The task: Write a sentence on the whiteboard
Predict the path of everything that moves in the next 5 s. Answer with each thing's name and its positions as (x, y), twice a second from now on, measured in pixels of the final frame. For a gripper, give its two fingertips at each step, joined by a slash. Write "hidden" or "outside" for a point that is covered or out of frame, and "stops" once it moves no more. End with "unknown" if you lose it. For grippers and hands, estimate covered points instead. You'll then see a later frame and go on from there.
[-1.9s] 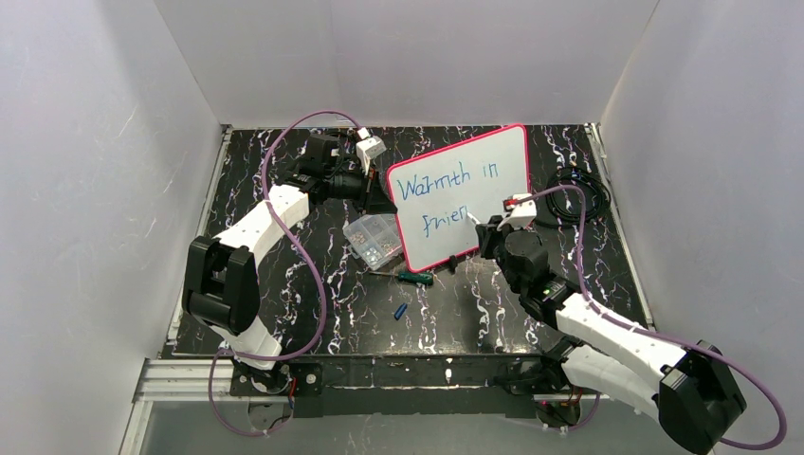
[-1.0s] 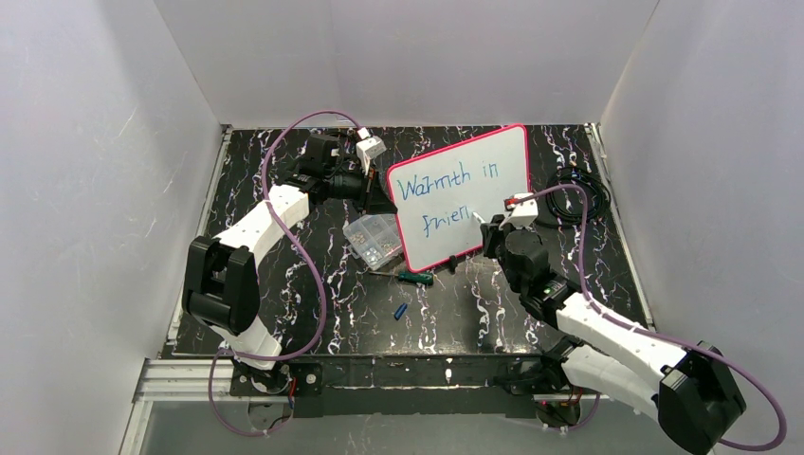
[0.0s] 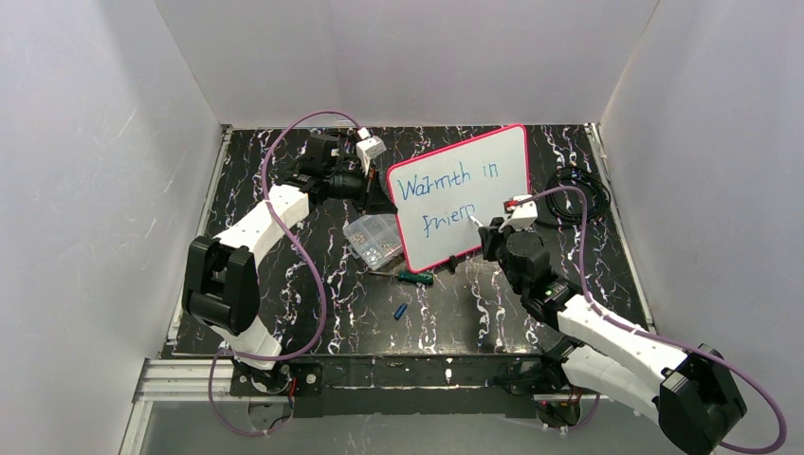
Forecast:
robot's right gripper: (483, 227)/(485, 227) (484, 226)/(487, 226) (483, 210)/(485, 210) (483, 212)/(486, 212) (488, 225)/(490, 225) (491, 223)/(493, 223) (482, 220)/(484, 220) (481, 217)/(483, 217) (481, 219)/(483, 218) stops

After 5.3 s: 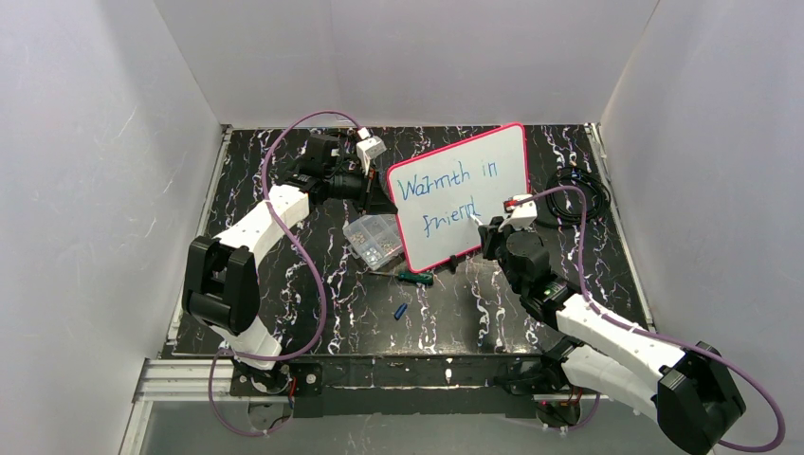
white marker: (482, 227) (485, 229) (496, 224) (499, 219) (495, 214) (496, 217) (496, 220) (496, 220) (498, 218) (501, 214) (500, 203)
robot's right gripper: (482, 226)/(485, 225) (485, 227)/(488, 226) (501, 222)/(503, 222) (500, 218)/(502, 218) (495, 212)/(497, 212) (492, 213)/(494, 213) (497, 218)/(499, 218) (496, 219)/(498, 219) (494, 220)/(496, 220) (501, 212)/(503, 212) (499, 200)/(501, 200)

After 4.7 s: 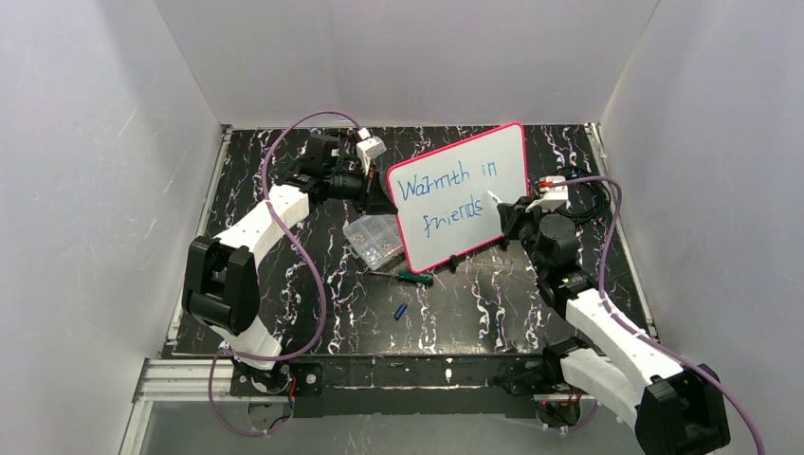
white marker: (502, 205) (499, 202) (499, 216) (500, 221) (499, 210) (501, 210) (503, 216) (505, 222) (505, 220) (506, 215) (506, 211)
robot's right gripper: (502, 204)/(504, 203) (499, 201)/(501, 201) (500, 220)/(502, 220) (500, 223)/(502, 223) (498, 209)/(501, 209) (501, 208)/(503, 208) (504, 216)/(506, 216) (505, 223)/(507, 223) (506, 222)/(508, 222) (509, 214)/(511, 214) (506, 208)/(508, 208)

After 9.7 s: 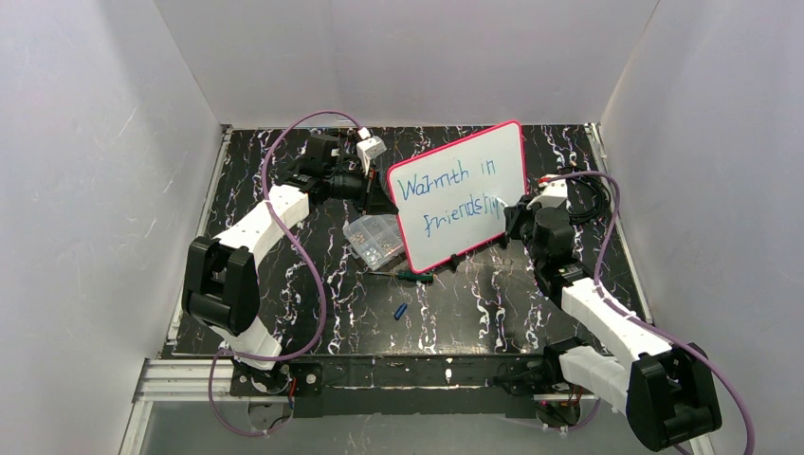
white marker: (509, 209) (510, 210) (511, 211) (515, 212) (515, 215) (517, 212) (523, 210) (492, 228) (454, 256) (440, 267) (436, 267)
robot's left gripper: (398, 210)/(399, 211) (399, 210)/(399, 211) (399, 210)/(399, 210) (398, 210)/(399, 210) (399, 210)/(399, 210) (399, 210)/(399, 211) (390, 208)/(396, 215) (364, 215)/(381, 233) (401, 255)/(411, 281) (419, 276)/(428, 299) (428, 287)/(429, 289)
robot's right gripper: (509, 207)/(511, 207) (511, 208)/(514, 208) (509, 210)/(511, 210) (516, 210)/(518, 210) (515, 213)/(517, 214) (516, 211)/(518, 211) (527, 208)/(529, 208) (490, 225)/(492, 225) (453, 251)/(454, 251) (437, 265)/(438, 264) (433, 267)/(437, 263)

